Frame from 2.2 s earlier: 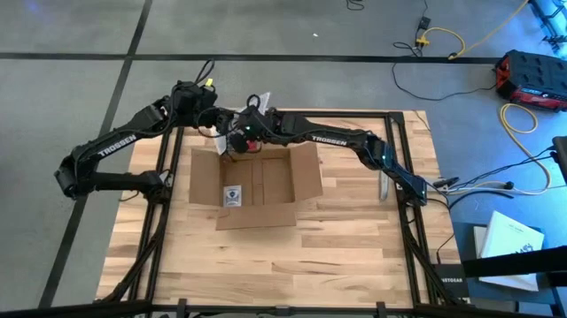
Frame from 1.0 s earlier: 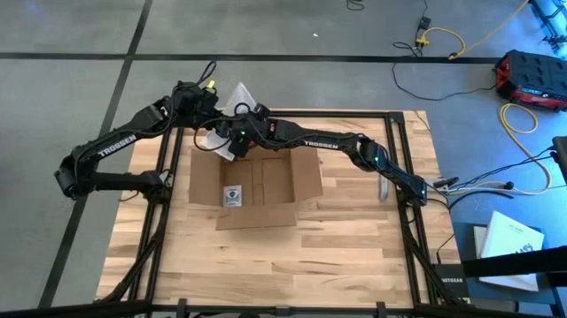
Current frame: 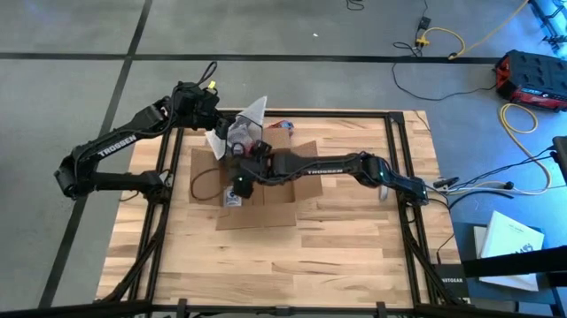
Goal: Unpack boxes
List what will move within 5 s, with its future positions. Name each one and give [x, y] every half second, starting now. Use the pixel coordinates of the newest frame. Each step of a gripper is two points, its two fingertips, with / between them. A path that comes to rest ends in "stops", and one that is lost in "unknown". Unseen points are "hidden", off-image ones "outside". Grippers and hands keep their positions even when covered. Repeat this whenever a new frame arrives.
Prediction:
robot's right gripper: [238, 174]/[246, 156] [234, 200]/[240, 185] [232, 200]/[234, 183] [230, 204]/[232, 187] [231, 203]/[232, 186] [232, 197]/[236, 181] [234, 202]/[238, 187] [235, 203]/[239, 191] [236, 195]/[237, 193] [237, 189]/[237, 189] [235, 196]/[235, 194]

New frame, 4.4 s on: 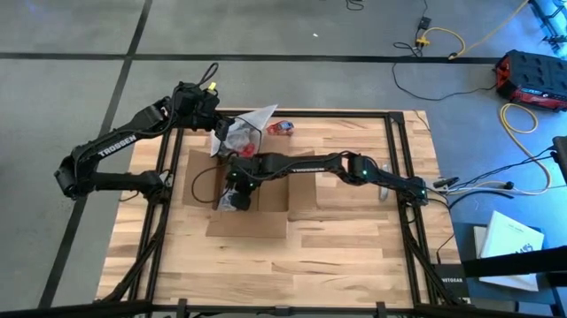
robot's right gripper: [236, 190]/[236, 190] [236, 195]/[237, 194] [232, 199]/[225, 183] [229, 199]/[215, 184] [228, 199]/[217, 182] [231, 205]/[222, 187] [231, 197]/[225, 178] [235, 193]/[233, 173] [239, 197]/[238, 177] stops

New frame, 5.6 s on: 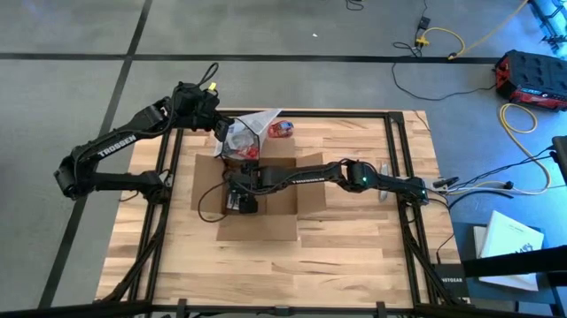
open cardboard box: [259, 188] [272, 186] stops
small blue and white card box: [236, 200] [250, 201] [248, 203] [247, 205] [245, 207] [245, 207] [249, 206] [255, 202] stops
robot's right gripper: [244, 197]/[245, 177] [256, 198]/[257, 178] [252, 205]/[264, 188] [233, 200]/[253, 197] [235, 196]/[254, 193] [239, 201]/[259, 196] [251, 204]/[271, 197] [257, 195]/[276, 188] [250, 196]/[270, 195] stops

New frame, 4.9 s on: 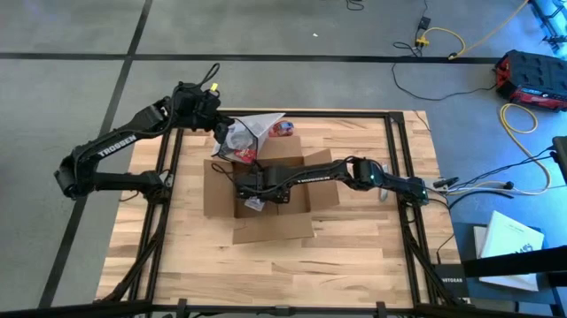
small blue and white card box: [255, 201] [257, 202] [255, 204] [257, 205] [260, 204] [263, 204] [263, 203] [263, 201] [264, 198] [261, 186] [246, 163]
robot's right gripper: [250, 195]/[270, 198] [252, 198]/[272, 200] [248, 201]/[268, 203] [245, 201]/[265, 203] [246, 198]/[265, 203] [253, 198]/[272, 202] [254, 196]/[273, 197] [256, 197]/[270, 196] [253, 194]/[268, 191] [254, 181]/[269, 176] [236, 154]/[251, 152]

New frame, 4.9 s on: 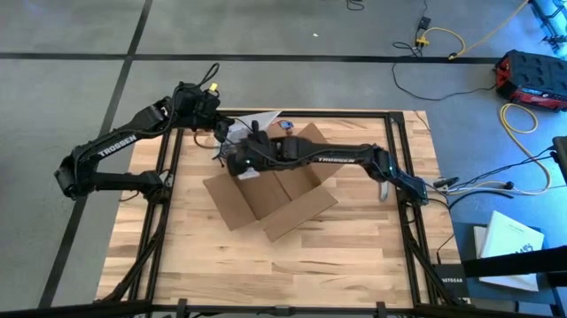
open cardboard box: [274, 180] [275, 181] [277, 183] [278, 184] [279, 185] [282, 187] [284, 189] stops
translucent white zipper pouch: [243, 137] [240, 137] [237, 139] [234, 140] [230, 141] [233, 148] [237, 150] [235, 153] [231, 157] stops
small blue and white card box: [247, 170] [243, 150] hidden hidden hidden hidden hidden hidden hidden hidden hidden
robot's left gripper: [234, 122]/[234, 122] [233, 125]/[233, 125] [232, 127]/[232, 127] [232, 130]/[232, 130] [232, 131]/[232, 131] [233, 133]/[233, 133] [231, 136]/[231, 136] [229, 139]/[229, 139] [227, 143]/[227, 144] [228, 139]/[232, 148] [200, 161]/[202, 172]
robot's right gripper: [239, 161]/[254, 158] [241, 132]/[257, 130] [238, 134]/[254, 131] [233, 127]/[249, 121] [230, 137]/[246, 128] [231, 147]/[247, 136] [251, 158]/[267, 146] [244, 183]/[259, 170] [239, 194]/[246, 177] [240, 192]/[246, 174] [233, 192]/[234, 172]

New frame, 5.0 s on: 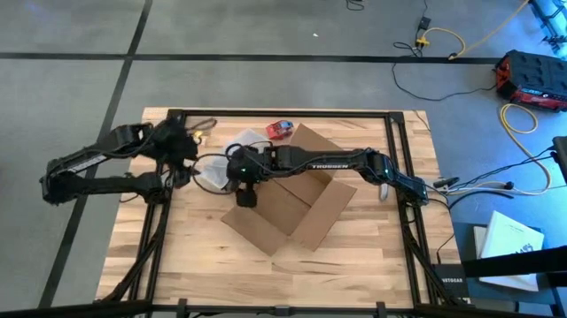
robot's left gripper: [200, 161]/[202, 172] [207, 172]/[207, 184] [209, 175]/[209, 189] [201, 172]/[201, 186] [187, 172]/[184, 186] [180, 158]/[173, 172] [213, 191]/[209, 204] [217, 185]/[217, 197] [222, 181]/[223, 193] [224, 177]/[226, 189] [227, 180]/[228, 188]
robot's right gripper: [233, 192]/[234, 172] [222, 204]/[228, 186] [212, 208]/[222, 194] [210, 220]/[219, 207] [203, 216]/[212, 205] [202, 211]/[213, 201] [208, 205]/[218, 192] [211, 199]/[220, 187] [219, 205]/[227, 191] [224, 207]/[231, 193] [224, 207]/[231, 193]

